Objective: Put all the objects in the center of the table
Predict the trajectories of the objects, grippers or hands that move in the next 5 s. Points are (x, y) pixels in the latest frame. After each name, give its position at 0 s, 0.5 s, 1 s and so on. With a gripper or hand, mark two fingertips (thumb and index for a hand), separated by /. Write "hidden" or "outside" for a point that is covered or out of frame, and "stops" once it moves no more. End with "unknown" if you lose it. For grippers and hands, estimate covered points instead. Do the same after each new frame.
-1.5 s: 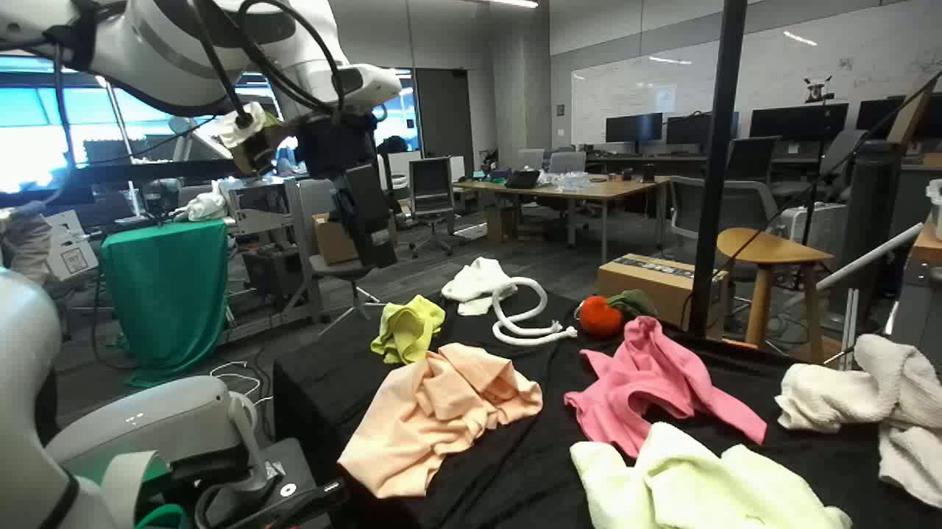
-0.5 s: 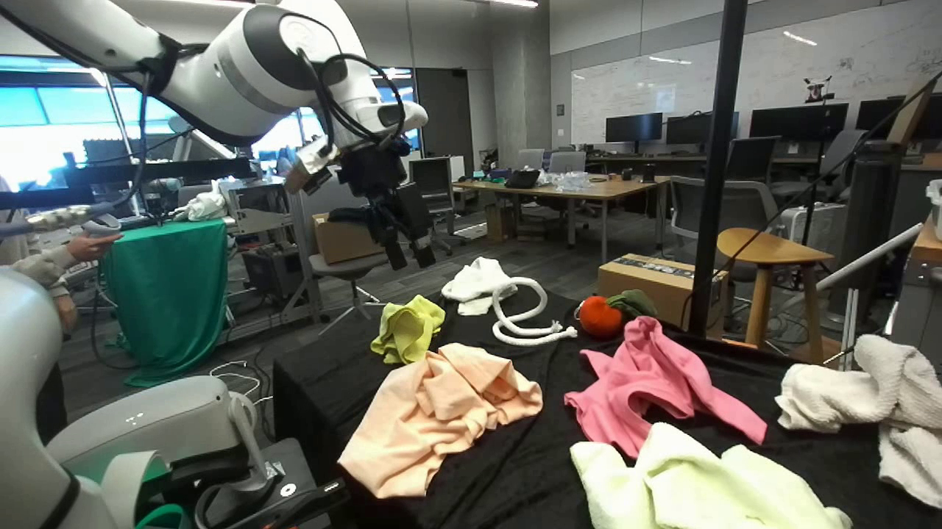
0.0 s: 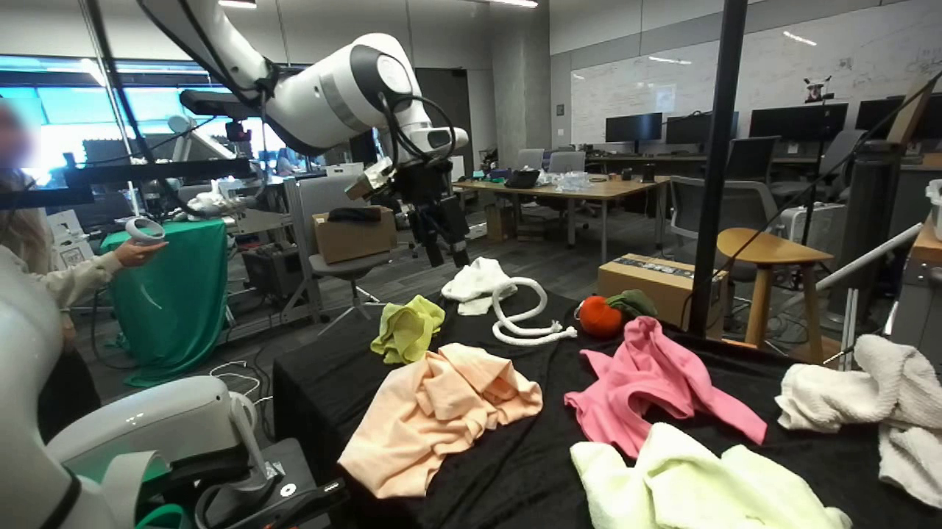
hand on the left: (146, 242)/(166, 245) (155, 252)/(175, 254) (163, 261)/(184, 263) (169, 271)/(189, 273) (166, 280)/(185, 281) (162, 285)/(181, 285) (162, 286)/(181, 286) (161, 283)/(180, 283) (157, 278)/(175, 278) (148, 272)/(165, 273) (131, 263)/(147, 264)
gripper: (464, 264)/(440, 265) (478, 259)/(454, 256) (484, 260)/(463, 255) (501, 276)/(482, 270) (520, 286)/(502, 278) (533, 292)/(516, 283) (535, 298)/(521, 290) (532, 298)/(528, 296) (534, 294)/(531, 292) (538, 292)/(536, 291) (553, 283)/(550, 282)

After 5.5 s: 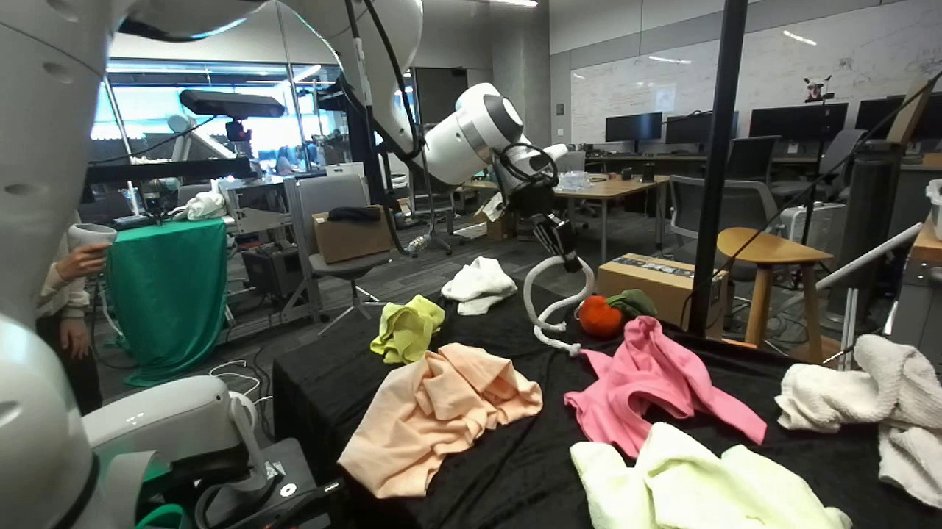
white rope: (556, 304) (586, 293) (595, 366) stops
hand on the left: (96, 247)/(110, 245) (50, 218)/(68, 217) (29, 212)/(47, 210) (43, 225)/(63, 222) (60, 241)/(83, 239) (94, 259)/(120, 259) (121, 289)/(150, 291) (133, 332)/(164, 332) (139, 365)/(170, 365) (145, 393)/(175, 394) outside
hand on the right: (90, 339)/(81, 359) (96, 336)/(88, 355) (96, 334)/(88, 353) (97, 334)/(89, 352) (113, 330)/(106, 348) (144, 329)/(139, 347) (165, 331)/(160, 348) (129, 372)/(122, 388) (113, 373)/(106, 390) (112, 376)/(105, 394) (117, 379)/(110, 398)
gripper: (577, 269)/(575, 269) (604, 232)/(602, 232) (623, 183)/(622, 183) (625, 169)/(624, 170) (580, 215)/(573, 215) (622, 224)/(594, 226) (701, 226)/(650, 227) (792, 255)/(722, 254) (831, 308)/(754, 297) (846, 349)/(766, 332) (877, 370)/(791, 351)

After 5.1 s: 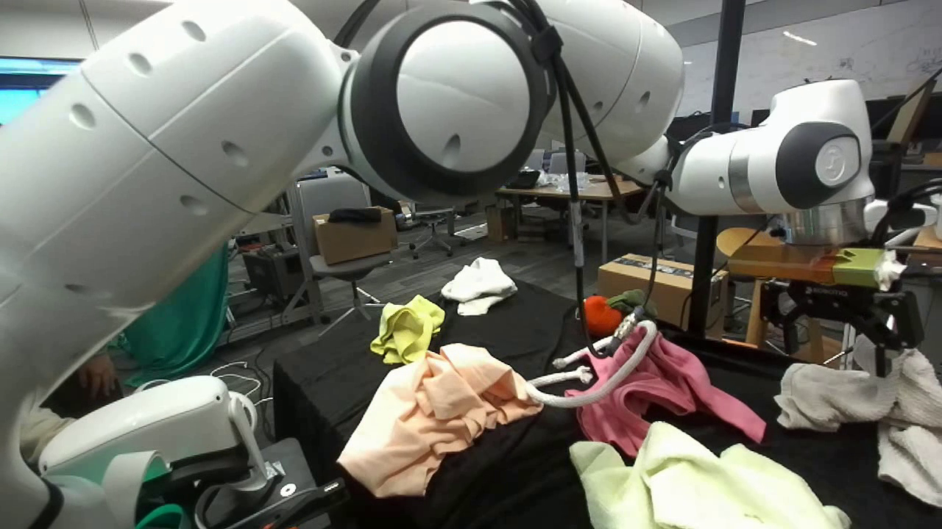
large off-white towel: (877, 406) (877, 406) (876, 409) (874, 413) (851, 403) (793, 366) (735, 329) (679, 302) (636, 299) (605, 311) (569, 336)
hand on the right: (118, 379)/(110, 398) (119, 379)/(112, 397) (120, 379)/(112, 396) (121, 379)/(112, 395) (123, 377)/(117, 393) (133, 368)/(135, 383) (143, 359)/(153, 374) (150, 352)/(165, 367) (132, 354)/(149, 368) (102, 358)/(116, 372) (94, 357)/(107, 371)
gripper: (884, 374)/(797, 355) (912, 388)/(822, 367) (927, 406)/(842, 385) (891, 406)/(863, 399) (845, 397)/(839, 396) (803, 369)/(800, 368) (741, 292)/(738, 291) (653, 234)/(650, 233) (606, 243)/(603, 242) (568, 259)/(566, 258) (523, 284)/(521, 283)

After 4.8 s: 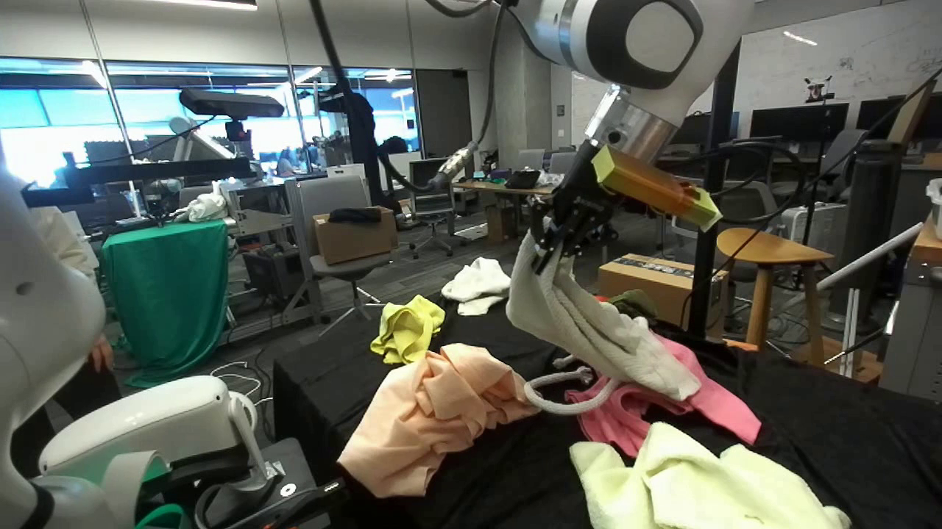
large off-white towel: (586, 323) (543, 355) (534, 368) stops
hand on the left: outside (49, 267)/(68, 272) (52, 272)/(77, 277) (64, 263)/(89, 266) (99, 249)/(123, 254) (140, 235)/(163, 242) (174, 229)/(196, 238) (181, 234)/(203, 242) (200, 247)/(219, 253) (213, 256)/(230, 260) (211, 260)/(227, 263)
hand on the right: (94, 360)/(104, 373) (94, 353)/(111, 368) (98, 351)/(117, 366) (101, 351)/(119, 365) (119, 342)/(134, 354) (140, 331)/(153, 341) (153, 325)/(165, 335) (151, 325)/(163, 334) (149, 326)/(160, 336) (141, 329)/(152, 339) (140, 328)/(152, 338)
gripper: (543, 275)/(540, 274) (502, 299)/(500, 299) (502, 309)/(494, 308) (552, 322)/(510, 317) (550, 296)/(501, 303) (518, 217)/(483, 230) (489, 217)/(460, 232) (482, 237)/(452, 251) (485, 239)/(454, 249) (487, 257)/(456, 264) (489, 260)/(459, 265)

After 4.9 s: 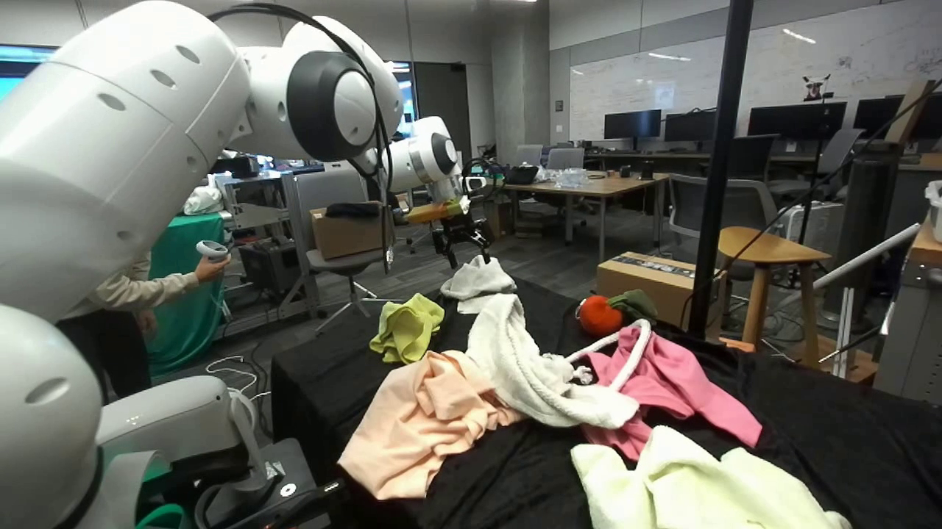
small white towel: (478, 285) (478, 285) (478, 287) (480, 288) (484, 287) (494, 282) (503, 278) (521, 255) (537, 246) (551, 276) (554, 313)
hand on the left: (215, 257)/(231, 260) (200, 270)/(217, 273) (195, 275)/(213, 277) (192, 277)/(210, 278) (191, 273)/(208, 276) outside outside (54, 217)/(69, 215) (28, 222)/(43, 219) (30, 245)/(51, 243) (52, 264)/(77, 263)
hand on the right: (140, 328)/(152, 338) (141, 328)/(152, 338) (142, 328)/(152, 337) (144, 327)/(154, 336) (146, 326)/(156, 335) (155, 321)/(166, 331) (163, 316)/(177, 326) (164, 316)/(180, 326) (159, 320)/(175, 330) (151, 327)/(167, 335) (146, 330)/(162, 339)
gripper: (487, 261)/(457, 267) (496, 262)/(467, 265) (498, 280)/(469, 282) (499, 286)/(476, 286) (492, 288)/(485, 288) (492, 288)/(491, 288) (512, 264)/(510, 264) (516, 225)/(515, 225) (528, 210)/(527, 210) (537, 237)/(536, 236) (539, 286)/(538, 285)

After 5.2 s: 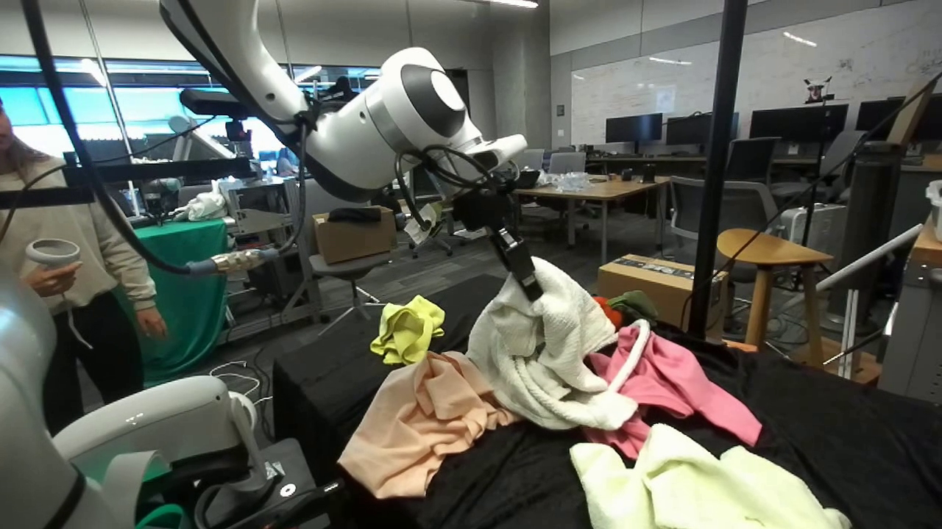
small white towel: (552, 325) (564, 352) (575, 359) stops
hand on the left: (56, 266)/(81, 264) (37, 276)/(62, 276) outside outside outside outside outside outside outside outside outside
hand on the right: (144, 331)/(160, 339) (138, 335)/(156, 344) (132, 338)/(150, 348) (119, 345)/(136, 354) (112, 338)/(125, 348) (104, 345)/(122, 356) stops
gripper: (537, 294)/(536, 293) (553, 302)/(542, 296) (588, 324)/(562, 305) (643, 389)/(613, 353) (652, 444)/(621, 395) (663, 467)/(628, 416) (699, 495)/(658, 436) (704, 513)/(661, 452) (726, 526)/(679, 462) (742, 522)/(691, 461) (726, 520)/(694, 482)

